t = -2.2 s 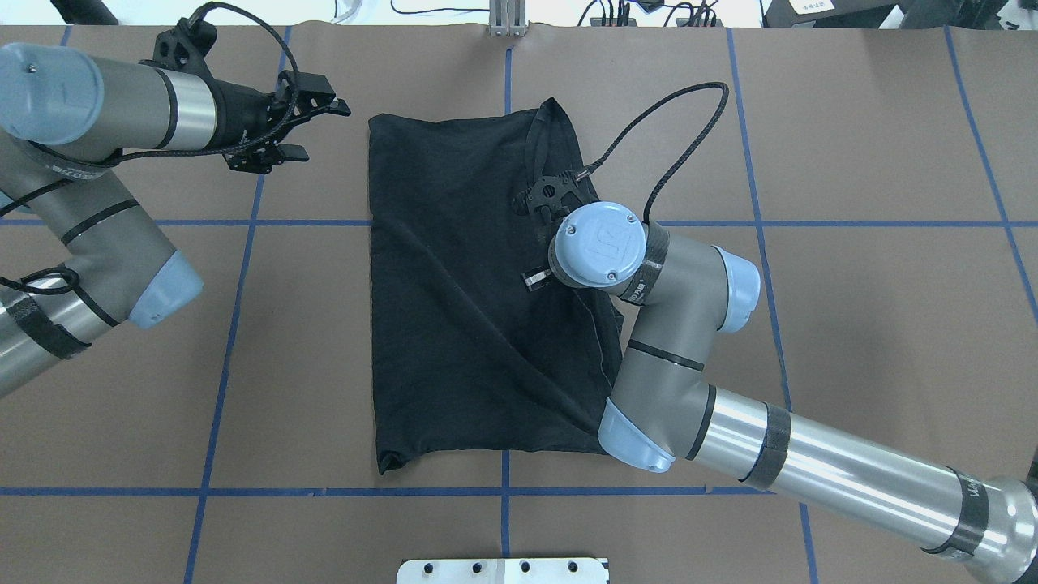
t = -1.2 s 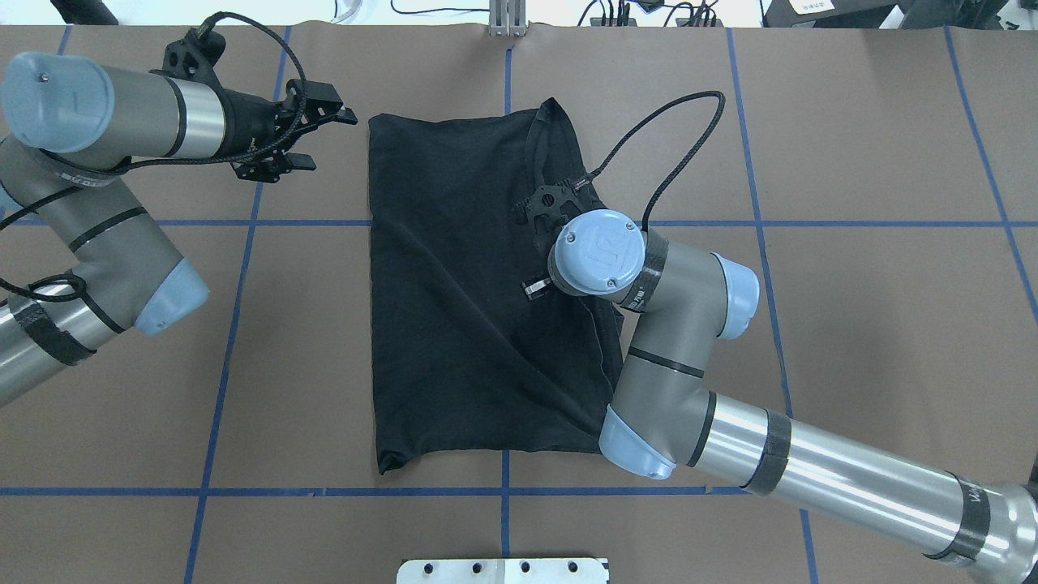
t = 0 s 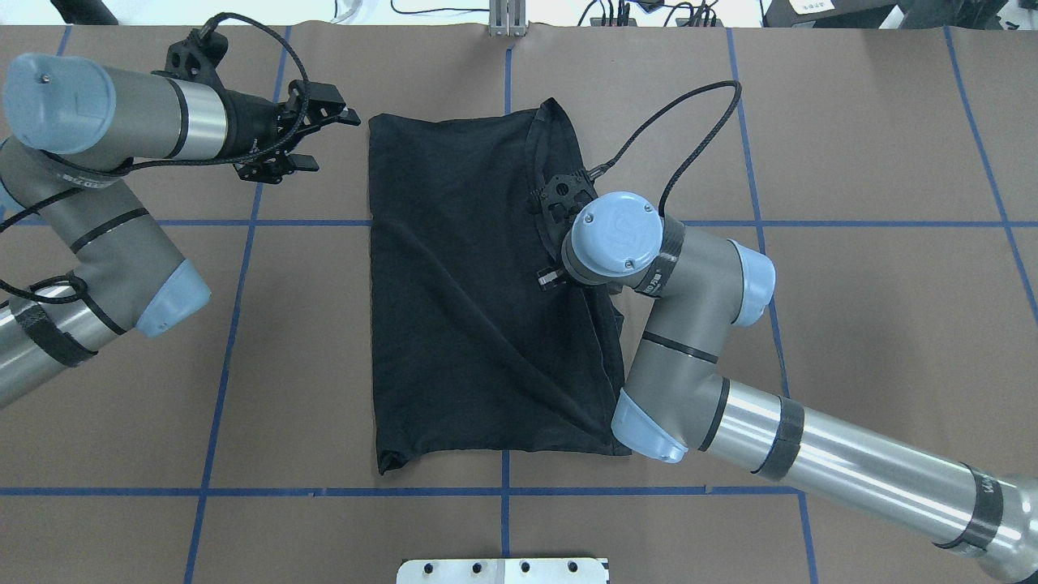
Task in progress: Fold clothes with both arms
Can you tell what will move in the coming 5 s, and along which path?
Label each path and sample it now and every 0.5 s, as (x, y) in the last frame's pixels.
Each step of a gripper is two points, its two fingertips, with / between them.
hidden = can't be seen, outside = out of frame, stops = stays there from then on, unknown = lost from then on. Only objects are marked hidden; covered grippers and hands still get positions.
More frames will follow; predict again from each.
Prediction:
black garment: (487, 292) (501, 293) stops
robot's left gripper: (318, 162)/(356, 120) (318, 162)/(356, 121) (319, 164)/(357, 123) (320, 164)/(358, 123) (322, 161)/(361, 121) (330, 163)/(369, 127) (338, 158)/(377, 121) stops
robot's right gripper: (573, 272)/(573, 272) (604, 285)/(604, 285) (617, 294)/(617, 293) (606, 278)/(635, 267) (554, 248)/(608, 227) (537, 228)/(591, 208) (548, 224)/(599, 202) (566, 218)/(616, 196) (573, 216)/(622, 194) (582, 210)/(631, 189) (581, 207)/(631, 185)

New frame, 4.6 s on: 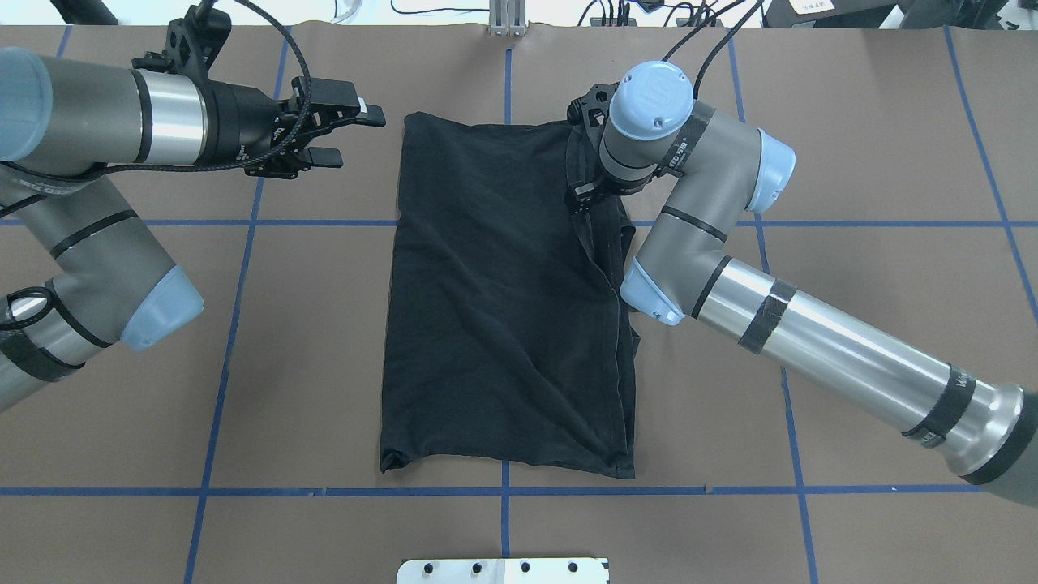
robot's right gripper: (584, 209)/(634, 188) (575, 208)/(625, 186) (564, 225)/(613, 202) (571, 230)/(619, 206) (579, 225)/(627, 202) (591, 213)/(640, 189) (581, 207)/(629, 183) (569, 227)/(617, 201) (582, 232)/(629, 207) (595, 219)/(642, 194) (614, 214)/(661, 189)

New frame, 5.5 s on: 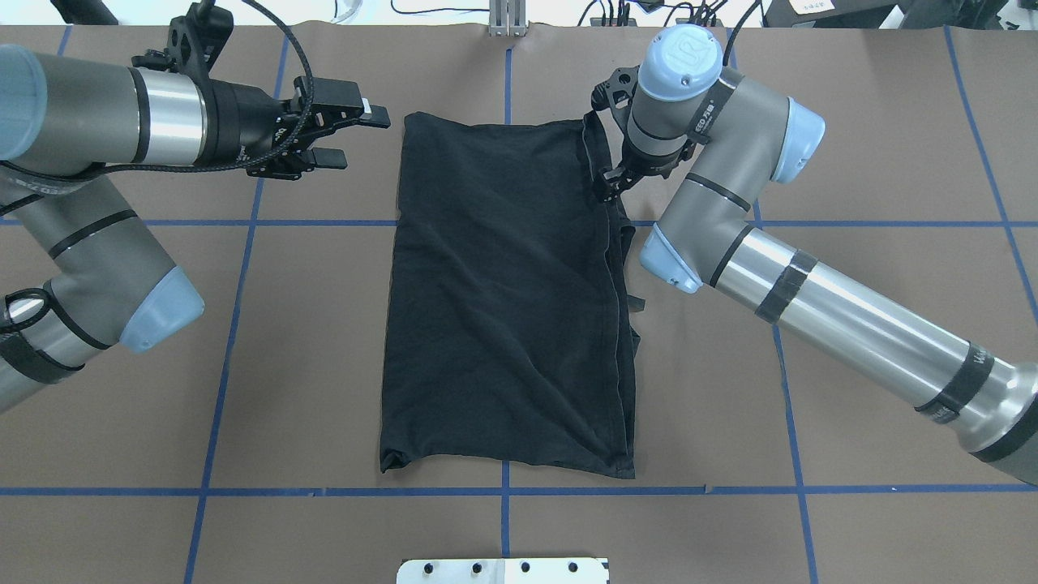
robot's left gripper: (347, 158)/(386, 120) (344, 159)/(384, 122) (344, 159)/(383, 122) (346, 158)/(385, 120) (347, 157)/(386, 120) (346, 158)/(385, 120) (345, 160)/(384, 123) (334, 230)/(372, 190) (395, 366)/(432, 328) (391, 432)/(422, 399) (379, 441)/(412, 410)
robot's right gripper: (611, 199)/(659, 175) (582, 175)/(631, 151) (578, 168)/(626, 144) (583, 174)/(630, 150) (593, 179)/(640, 155) (606, 176)/(653, 152) (604, 162)/(653, 140) (632, 190)/(688, 169) (637, 236)/(700, 231) (633, 285)/(691, 289) (624, 302)/(681, 311)

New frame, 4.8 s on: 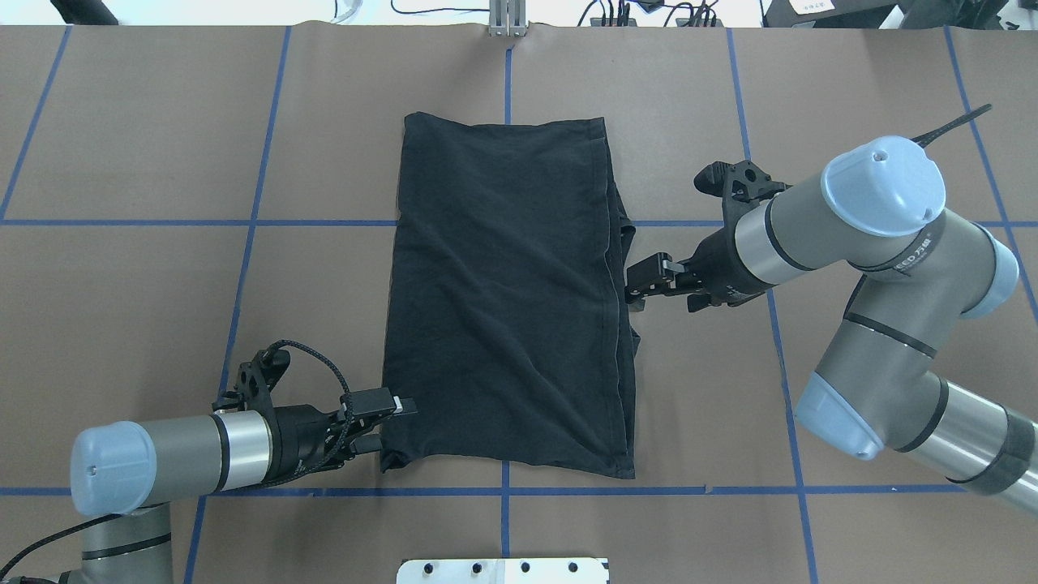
robot's left gripper: (383, 439)/(416, 407) (379, 449)/(412, 419) (385, 461)/(419, 432) (392, 464)/(418, 442) (389, 466)/(416, 444) (398, 463)/(419, 446) (411, 454)/(412, 453) stops
robot's right gripper: (628, 296)/(686, 304) (622, 303)/(679, 312) (621, 303)/(679, 313) (622, 304)/(680, 314) (621, 306)/(679, 316) (621, 307)/(679, 318) (614, 320)/(672, 331) (580, 360)/(638, 380) (577, 410)/(637, 432) (576, 448)/(637, 468) (577, 454)/(638, 473)

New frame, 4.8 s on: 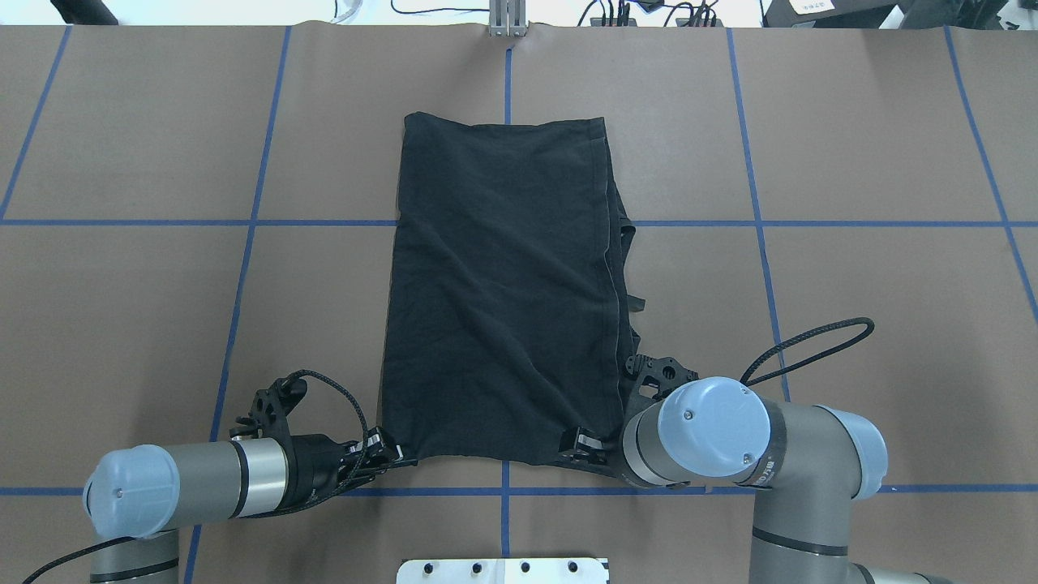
black garment: (508, 295) (508, 295) (508, 295) (508, 295) (508, 295) (508, 295) (508, 295) (508, 295) (508, 295) (508, 297) (508, 327)
robot's left gripper: (413, 455)/(414, 454) (411, 455)/(413, 454) (411, 455)/(412, 454) (410, 455)/(412, 454) (411, 455)/(412, 454) (411, 455)/(412, 454) (411, 455)/(413, 453) (409, 455)/(411, 454) (410, 455)/(411, 454) (410, 452)/(411, 451) (411, 482)/(413, 480)
robot's right gripper: (576, 456)/(638, 475) (574, 448)/(634, 467) (570, 442)/(630, 461) (571, 443)/(631, 462) (571, 447)/(631, 465) (571, 450)/(631, 468) (574, 452)/(627, 469) (576, 454)/(614, 466) (583, 456)/(586, 457) (586, 455)/(589, 456) (600, 495)/(603, 496)

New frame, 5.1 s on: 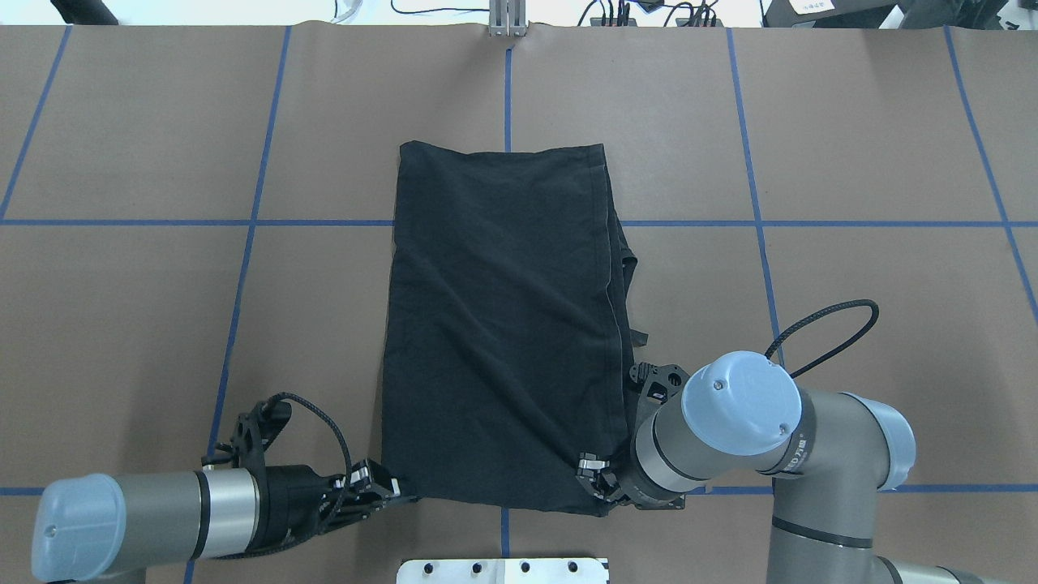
black garment: (508, 331) (504, 369) (495, 364) (502, 333) (499, 302) (498, 295) (499, 291) stops
robot's left gripper: (413, 490)/(415, 489) (419, 548)/(421, 547) (387, 510)/(388, 508) (430, 363)/(431, 362) (410, 229)/(411, 227) (414, 211)/(415, 209) (416, 210)/(418, 209) (414, 208)/(415, 206) (417, 201)/(421, 197) (392, 197)/(424, 160) (359, 191)/(398, 152)
robot's right gripper: (601, 500)/(604, 501) (607, 532)/(610, 533) (608, 450)/(612, 452) (590, 371)/(593, 372) (576, 315)/(579, 317) (586, 237)/(589, 239) (571, 206)/(574, 208) (574, 204)/(576, 205) (565, 197)/(588, 212) (553, 182)/(603, 216) (563, 166)/(614, 201)

